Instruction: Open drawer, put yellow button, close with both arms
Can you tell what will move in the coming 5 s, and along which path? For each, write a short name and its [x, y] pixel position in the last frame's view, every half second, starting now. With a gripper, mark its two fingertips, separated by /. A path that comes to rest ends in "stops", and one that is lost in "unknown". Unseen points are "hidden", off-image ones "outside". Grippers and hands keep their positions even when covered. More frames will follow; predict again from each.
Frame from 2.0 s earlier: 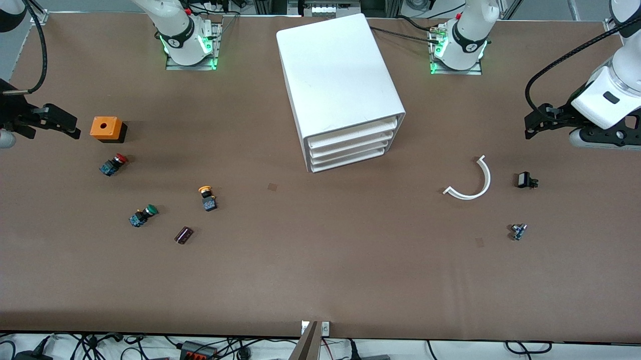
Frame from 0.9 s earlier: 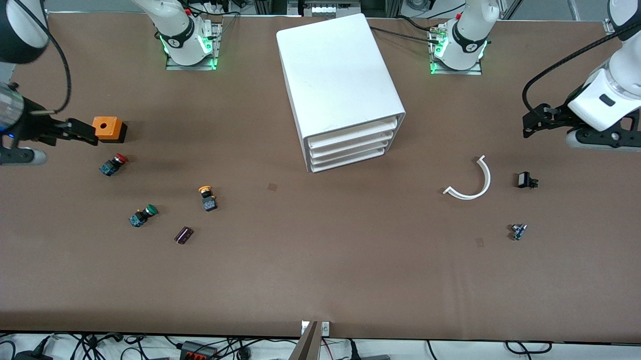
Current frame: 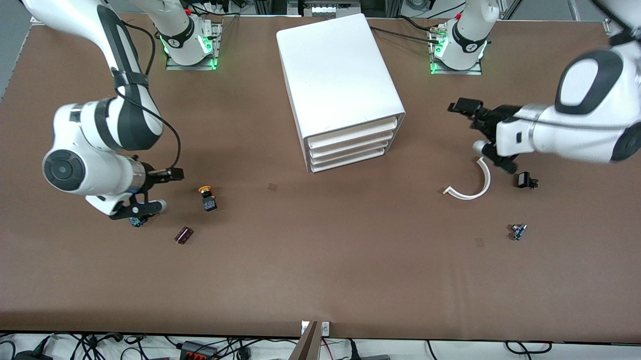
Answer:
yellow push button: [207, 198] [207, 198] [207, 198] [207, 198] [208, 198] [210, 199] [215, 205] [252, 187] [284, 172] hidden hidden
white drawer: [343, 84] [343, 84] [343, 84] [343, 84] [343, 84] [343, 90] [350, 119] [351, 124] stops
robot's left gripper: [450, 108]/[471, 124] [411, 136]/[416, 152] [381, 134]/[384, 150] [377, 123]/[377, 135] [374, 122]/[374, 130] [374, 130]/[374, 132] [384, 158]/[384, 160] [393, 166]/[394, 181] [415, 161]/[433, 176] [447, 169]/[476, 179] [462, 185]/[492, 194]
robot's right gripper: [146, 182]/[177, 177] [181, 200]/[208, 193] [188, 205]/[215, 198] [193, 205]/[218, 198] [199, 206]/[220, 200] [205, 205]/[216, 202] [200, 221]/[212, 217] [228, 213]/[242, 208] [279, 191]/[294, 187] [328, 178]/[343, 173] [347, 169]/[361, 165]

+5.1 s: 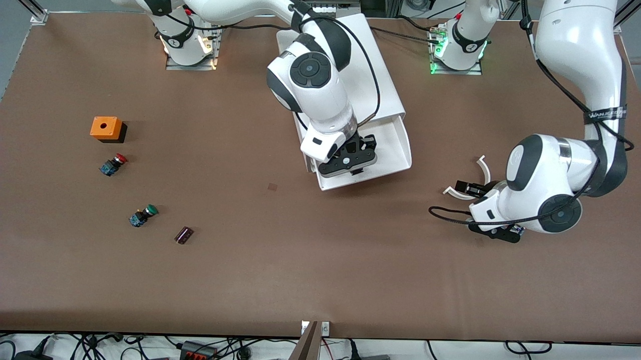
yellow push button: hidden hidden hidden hidden [354, 153] [354, 153] [352, 151] [347, 135] hidden hidden hidden
white drawer: [353, 128] [353, 128] [353, 128] [353, 128] [353, 128] [353, 128] [352, 126] [347, 110] [344, 93] [343, 85] [343, 84]
robot's left gripper: [461, 186]/[490, 194] [460, 188]/[490, 196] [460, 188]/[490, 195] [460, 188]/[490, 195] [430, 198]/[460, 197] [381, 194]/[410, 189] [361, 185]/[390, 179] [355, 164]/[384, 159] [347, 147]/[376, 144] [344, 141]/[373, 139] [363, 157]/[393, 152]
robot's right gripper: [348, 168]/[362, 164] [350, 167]/[363, 163] [347, 161]/[361, 157] [339, 163]/[371, 155] [254, 197]/[290, 198] [158, 215]/[195, 215] [97, 203]/[137, 203] [37, 181]/[76, 185] [7, 167]/[48, 169] [24, 151]/[65, 152] [39, 138]/[77, 138]

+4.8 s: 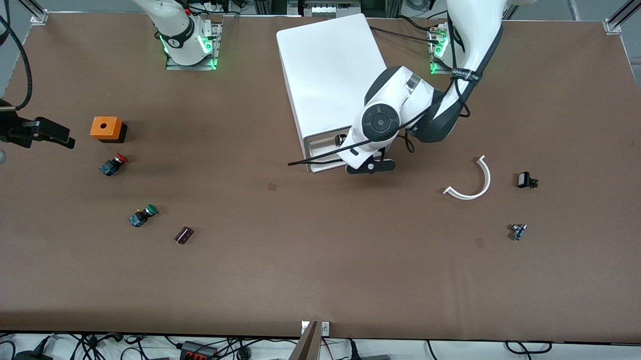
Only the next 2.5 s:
robot's left gripper: [346, 142]/[375, 139] [396, 174]/[428, 170] [476, 172]/[514, 175] [525, 145]/[566, 148] [519, 134]/[558, 136] [517, 134]/[556, 137]
robot's right gripper: [32, 144]/[72, 145] [42, 128]/[80, 130] stops

